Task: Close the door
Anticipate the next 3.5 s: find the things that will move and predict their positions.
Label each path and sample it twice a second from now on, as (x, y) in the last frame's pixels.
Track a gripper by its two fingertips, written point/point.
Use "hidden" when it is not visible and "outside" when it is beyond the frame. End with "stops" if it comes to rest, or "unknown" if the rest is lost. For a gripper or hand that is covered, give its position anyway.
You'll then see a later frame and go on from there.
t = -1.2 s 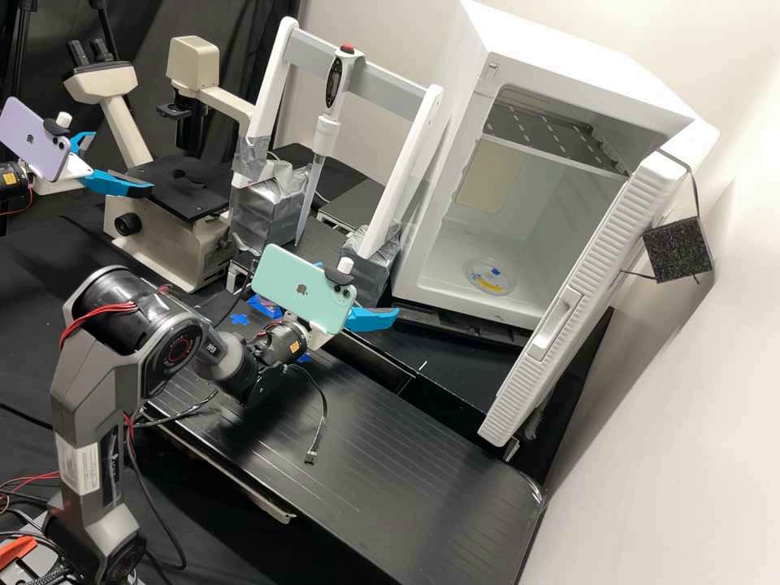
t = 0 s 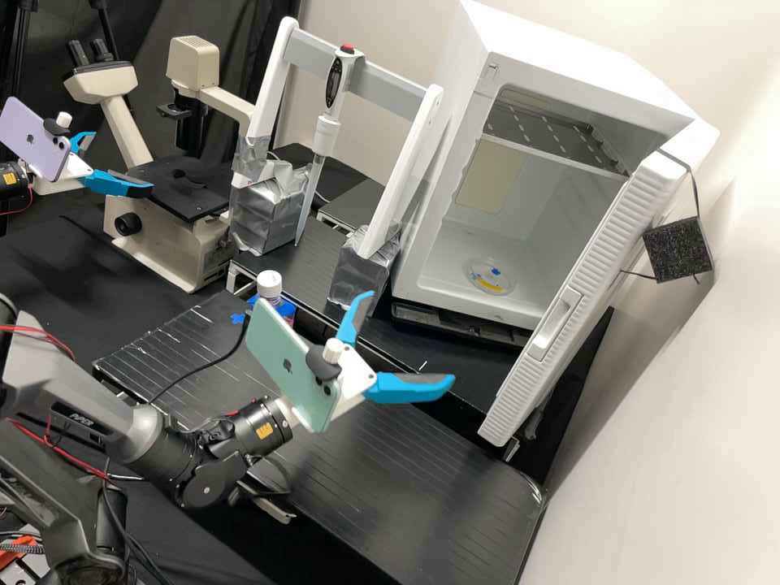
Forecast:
white incubator door: (595, 283) (595, 283) (595, 283) (586, 269) (574, 252) (563, 235) (553, 214) (549, 204)
robot's right gripper: (448, 391)/(361, 295) (506, 434)/(431, 324) (541, 414)/(464, 317) (542, 400)/(464, 302) (506, 350)/(418, 258) (475, 302)/(378, 220) (453, 252)/(348, 186) (463, 239)/(360, 179)

